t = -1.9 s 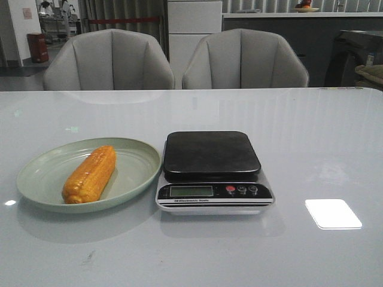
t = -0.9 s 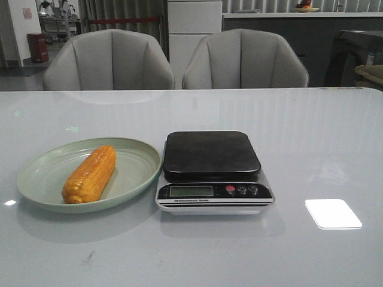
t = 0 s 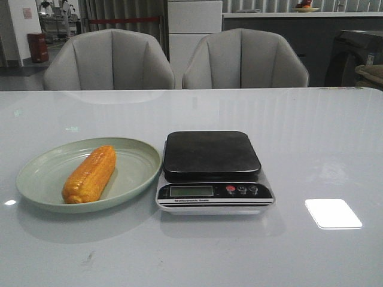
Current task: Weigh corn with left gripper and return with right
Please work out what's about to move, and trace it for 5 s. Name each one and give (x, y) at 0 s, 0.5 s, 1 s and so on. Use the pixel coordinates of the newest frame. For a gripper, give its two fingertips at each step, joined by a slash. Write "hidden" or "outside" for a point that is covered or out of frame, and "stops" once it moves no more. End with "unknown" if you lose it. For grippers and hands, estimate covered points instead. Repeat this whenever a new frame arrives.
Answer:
orange corn cob: (90, 175) (90, 175) (90, 175) (90, 175) (90, 175) (90, 175) (133, 143) (173, 130) (202, 142) (206, 143) (206, 143)
robot's left gripper: outside outside outside outside (51, 153)/(93, 157) (76, 188)/(112, 193) (113, 156)/(132, 156) (178, 139)/(197, 137) (200, 156)/(228, 151) (199, 153)/(233, 148) (156, 116)/(193, 111)

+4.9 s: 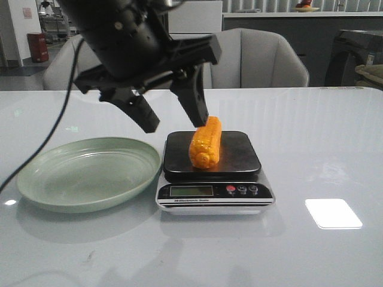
robot's left gripper: (168, 131)/(205, 125) (63, 50)/(103, 40) outside stops
robot's right gripper: outside outside outside outside outside outside outside (379, 65)/outside (229, 61)/(280, 75) (184, 119)/(232, 127) (193, 162)/(227, 165)

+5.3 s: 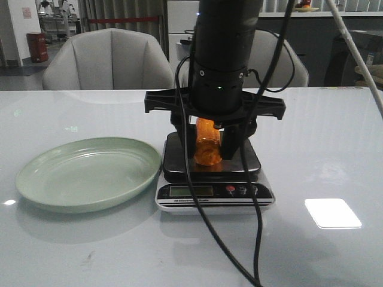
orange corn cob: (208, 141) (191, 123) (92, 130) (84, 159) (80, 179) stops
robot's right gripper: (192, 161)/(224, 163) (172, 142)/(204, 145) (69, 144)/(107, 150) (52, 197)/(91, 205) (62, 176)/(111, 188) (132, 97)/(184, 103) (205, 45)/(256, 48) (274, 17)/(327, 22) outside outside outside

